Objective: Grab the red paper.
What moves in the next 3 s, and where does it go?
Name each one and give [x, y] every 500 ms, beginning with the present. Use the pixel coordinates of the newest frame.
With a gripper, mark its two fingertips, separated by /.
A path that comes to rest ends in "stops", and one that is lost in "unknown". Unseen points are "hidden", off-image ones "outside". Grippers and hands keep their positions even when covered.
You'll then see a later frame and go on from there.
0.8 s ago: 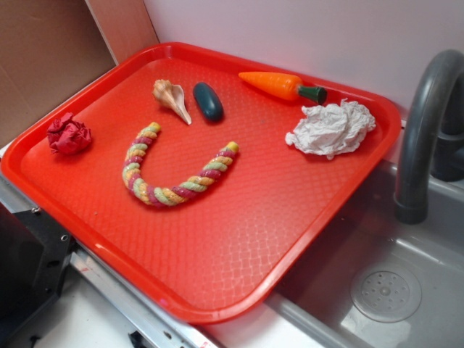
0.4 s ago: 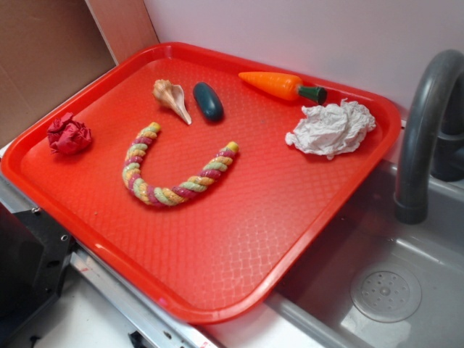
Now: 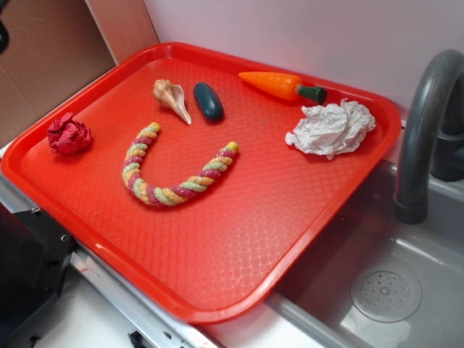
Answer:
crumpled red paper: [69, 135] [69, 135] [69, 135] [69, 135] [66, 136] [61, 138] [56, 141]
robot's right gripper: outside/[2, 38] [2, 59]/[22, 90] [35, 86]/[57, 117] [48, 100]/[67, 130] [54, 123]/[68, 149] [59, 127]/[70, 145] [57, 122]/[67, 132]

